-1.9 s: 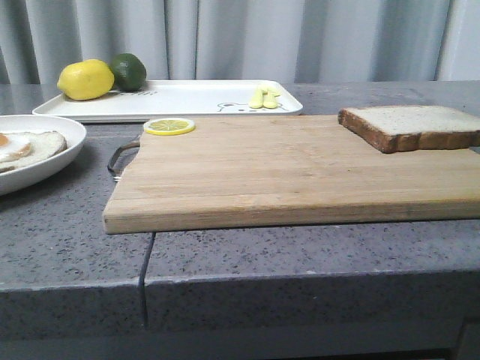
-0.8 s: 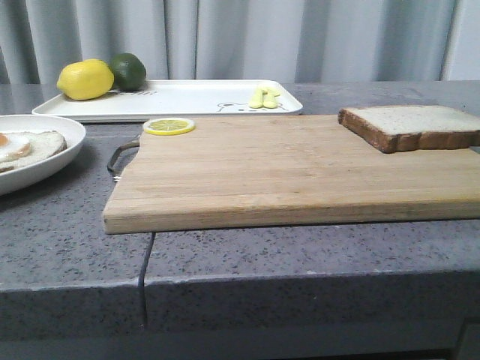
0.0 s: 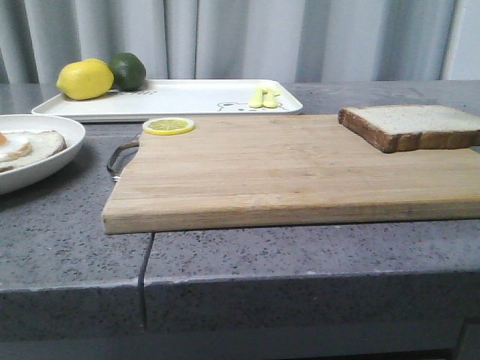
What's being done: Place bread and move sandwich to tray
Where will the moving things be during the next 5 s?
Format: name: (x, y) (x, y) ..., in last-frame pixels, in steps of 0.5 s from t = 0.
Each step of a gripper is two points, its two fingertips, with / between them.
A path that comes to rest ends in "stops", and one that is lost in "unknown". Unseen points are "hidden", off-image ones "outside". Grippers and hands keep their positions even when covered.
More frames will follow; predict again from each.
white bread slice with brown crust: (414, 128) (414, 128) (414, 128) (414, 128) (414, 128) (414, 128) (411, 125) (399, 73) (291, 33) (63, 52) (11, 70)
robot's right gripper: outside outside outside outside outside (455, 102)/outside (457, 115)/(467, 124) (451, 50)/(458, 59) outside/(342, 0) (115, 8)/(125, 22) (24, 56)/(35, 68)

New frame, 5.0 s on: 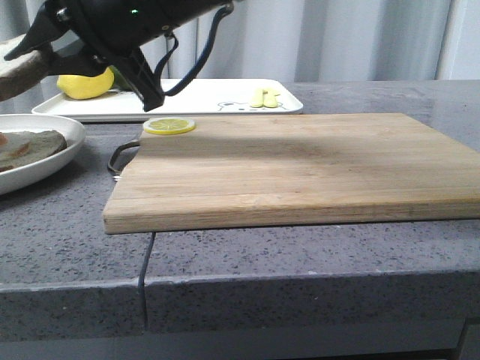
white bread slice with brown crust: (11, 70) (9, 105) (9, 114) (9, 119) (9, 119) (9, 119) (9, 119) (9, 119) (8, 119) (10, 111) (43, 72)
round white plate: (19, 153) (19, 153) (19, 153) (19, 153) (19, 153) (19, 153) (19, 153) (19, 153) (18, 153) (18, 144) (49, 102)
bread slice with fried egg: (17, 150) (17, 150) (17, 150) (17, 150) (17, 150) (17, 150) (17, 150) (17, 150) (15, 150) (16, 142) (37, 107)
robot's right gripper: (24, 56)/(35, 68) (21, 87)/(36, 102) (32, 85)/(62, 111) (76, 22)/(77, 23) outside outside outside stops

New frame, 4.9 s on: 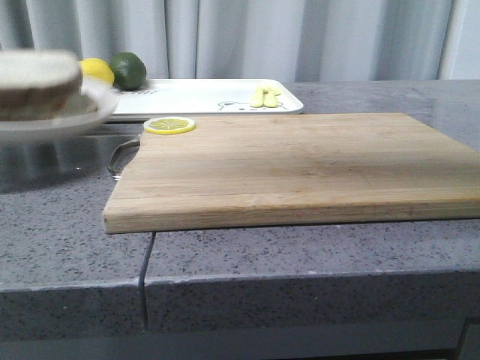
white bread slice with brown crust: (30, 77) (97, 51) (155, 39) (169, 75) (171, 77) (175, 79) stops
round white plate: (36, 110) (99, 73) (153, 52) (167, 85) (168, 93) stops
robot's left gripper: outside (34, 17)/(35, 16) (124, 30)/(125, 29) (140, 71)/(141, 71) (139, 73)/(143, 69) (130, 45)/(136, 40) outside outside outside outside outside

